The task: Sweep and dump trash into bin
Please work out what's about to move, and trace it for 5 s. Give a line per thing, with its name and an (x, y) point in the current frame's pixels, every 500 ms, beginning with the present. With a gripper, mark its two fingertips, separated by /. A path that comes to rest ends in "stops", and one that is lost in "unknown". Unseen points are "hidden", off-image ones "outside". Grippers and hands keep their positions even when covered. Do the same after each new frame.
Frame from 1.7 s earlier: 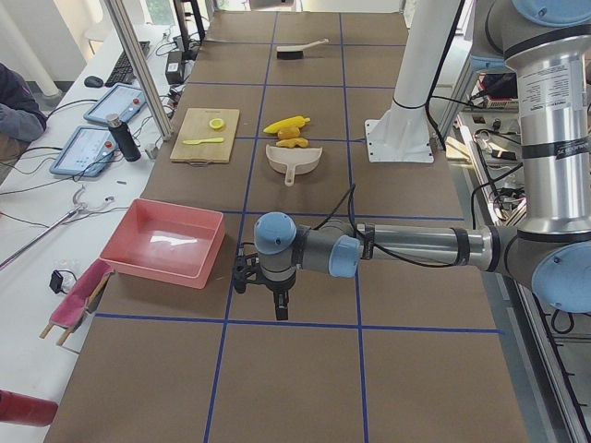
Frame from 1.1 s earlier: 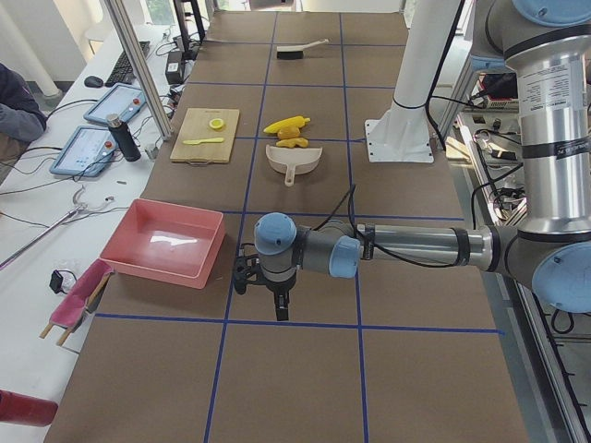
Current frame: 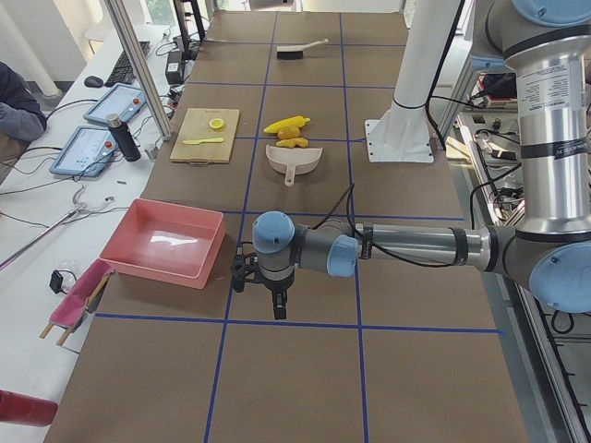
robot's left gripper: (281, 313)/(280, 282) (273, 308)/(275, 277) (266, 297)/(271, 266) (260, 265)/(275, 240) (271, 222)/(291, 204) (279, 186)/(303, 179) (278, 177)/(303, 173) (279, 167)/(302, 166) (277, 166)/(301, 165) (276, 173)/(299, 172) (275, 176)/(297, 174)
robot's right gripper: (285, 3)/outside (285, 2)/outside (285, 1)/outside (286, 0)/outside (298, 9)/(298, 3) (313, 19)/(310, 13) (314, 29)/(311, 22) (311, 38)/(307, 31) (310, 47)/(306, 39) (314, 51)/(311, 43) (318, 51)/(315, 43)

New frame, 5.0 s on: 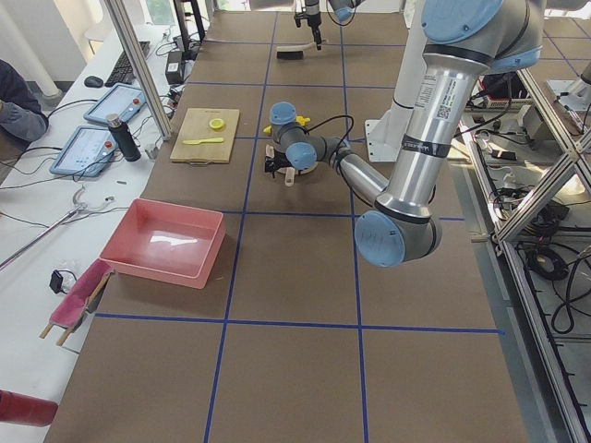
hand brush with black bristles: (296, 50) (296, 51) (293, 52) (283, 53) (273, 55) (266, 63) (269, 79) (283, 93) (284, 106) (284, 119) (284, 131)
yellow corn cob: (286, 124) (286, 124) (286, 124) (286, 124) (286, 124) (286, 124) (286, 124) (286, 124) (284, 129) (282, 135) (279, 141)
robot's right gripper: (318, 51)/(315, 43) (318, 51)/(316, 46) (316, 50)/(315, 48) (310, 47)/(309, 45) (295, 49)/(294, 46) (289, 63)/(288, 60) (293, 80)/(292, 76) (308, 95)/(307, 92) (318, 106)/(317, 102) (313, 121)/(312, 117) (309, 133)/(309, 129)

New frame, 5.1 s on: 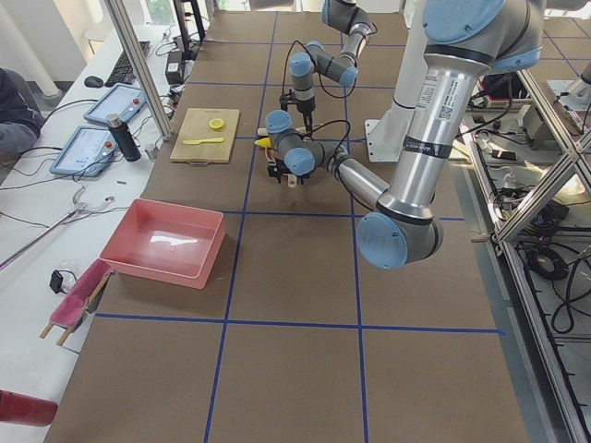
beige dustpan: (294, 163) (294, 167) (294, 170) (294, 170) (294, 169) (294, 168) (291, 166) (284, 165) (258, 168) (235, 180) (213, 195)
hand brush with black bristles: (284, 134) (289, 138) (294, 143) (296, 142) (297, 140) (297, 138) (297, 121) (295, 101) (284, 71) (284, 58) (288, 50)
yellow corn cob: (279, 142) (282, 147) (285, 153) (286, 153) (286, 152) (286, 151) (283, 148) (275, 146) (250, 149) (229, 162) (210, 176)
orange-brown toy potato: hidden hidden hidden hidden hidden hidden hidden hidden (244, 161) (229, 173) (210, 188)
robot's left gripper: (281, 181)/(302, 182) (288, 182)/(297, 183) (292, 182)/(294, 182) (293, 182)/(293, 182) (292, 181)/(293, 181) (292, 179)/(292, 179) (292, 175)/(292, 175) (285, 173)/(286, 173) (268, 176)/(269, 176) (254, 183)/(254, 183) (234, 203)/(234, 203)
robot's right gripper: (309, 136)/(308, 132) (316, 144)/(315, 140) (319, 147)/(318, 144) (319, 145)/(318, 142) (319, 142)/(319, 139) (320, 140)/(320, 137) (324, 131)/(324, 128) (321, 100)/(320, 97) (308, 70)/(308, 67) (307, 51)/(306, 48) (312, 46)/(312, 43)

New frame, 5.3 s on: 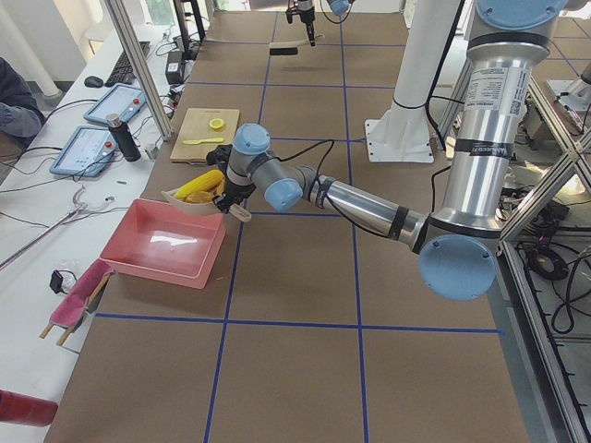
beige dustpan: (201, 202) (198, 215) (194, 228) (191, 239) (191, 242) (189, 248) (185, 246) (177, 228) (200, 195) (244, 167) (287, 157)
hand brush with black bristles: (290, 46) (288, 53) (287, 59) (287, 65) (295, 67) (296, 70) stops
yellow corn cob: (199, 184) (194, 197) (188, 210) (182, 222) (174, 228) (169, 229) (167, 228) (170, 225) stops
orange-brown toy potato: (199, 197) (196, 209) (192, 222) (189, 232) (185, 230) (173, 239) (165, 244) stops
toy ginger root: (214, 195) (209, 206) (205, 218) (200, 228) (196, 230) (187, 239) (183, 246) (188, 246) stops
robot's left gripper: (230, 209)/(230, 209) (233, 220)/(233, 219) (229, 230)/(229, 230) (224, 229)/(224, 228) (222, 231)/(222, 231) (216, 237)/(216, 236) (210, 235)/(210, 234) (200, 219)/(201, 218) (221, 196)/(222, 196) (267, 172)/(268, 171) (294, 167)/(295, 166)
robot's right gripper: (312, 47)/(312, 44) (304, 54)/(303, 52) (302, 62)/(302, 60) (308, 65)/(308, 63) (316, 66)/(316, 63) (318, 67)/(318, 64) (318, 69)/(317, 60) (316, 67)/(314, 58) (292, 41)/(293, 33) (282, 17)/(282, 7) (286, 15)/(288, 7)

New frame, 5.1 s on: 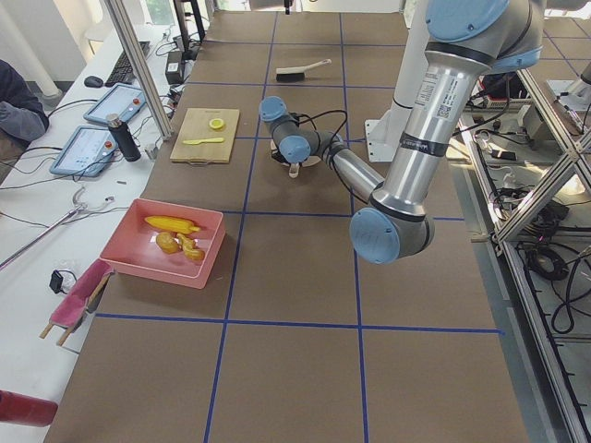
robot's left gripper: (296, 165)/(296, 165) (297, 162)/(297, 162) (292, 161)/(292, 161) (284, 160)/(295, 160) (264, 154)/(287, 154) (221, 200)/(246, 192) (239, 269)/(254, 244) (254, 318)/(262, 286) (253, 324)/(259, 292) (253, 327)/(259, 294) (254, 329)/(260, 296)

